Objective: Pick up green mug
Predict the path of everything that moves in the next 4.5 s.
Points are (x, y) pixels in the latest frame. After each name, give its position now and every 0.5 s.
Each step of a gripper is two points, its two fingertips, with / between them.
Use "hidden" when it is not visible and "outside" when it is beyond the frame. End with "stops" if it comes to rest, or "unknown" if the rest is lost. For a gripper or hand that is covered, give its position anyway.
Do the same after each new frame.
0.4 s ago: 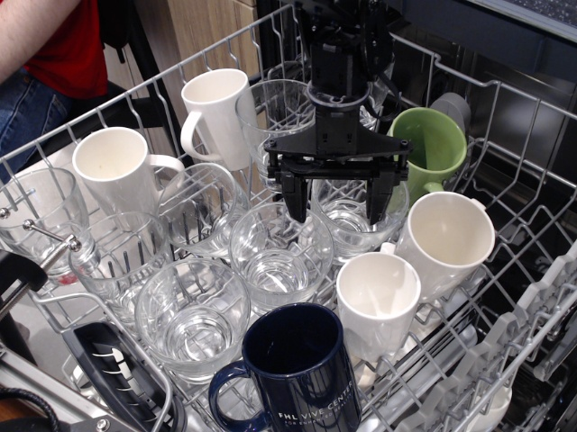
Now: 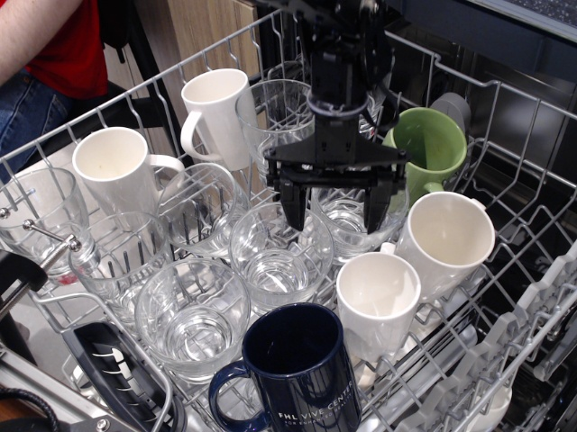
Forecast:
green mug: (417, 161) (417, 161) (417, 161) (417, 161) (417, 161) (417, 161) (417, 162) (413, 155) (414, 152) (443, 100)
black robot gripper: (298, 230)/(371, 233) (331, 198)/(399, 194) (365, 165)/(428, 154) (392, 158)/(449, 147) (385, 158)/(438, 148) (375, 167)/(424, 160) (383, 167)/(409, 161) (382, 159)/(401, 152) (380, 158)/(398, 151) (401, 104)/(419, 96)

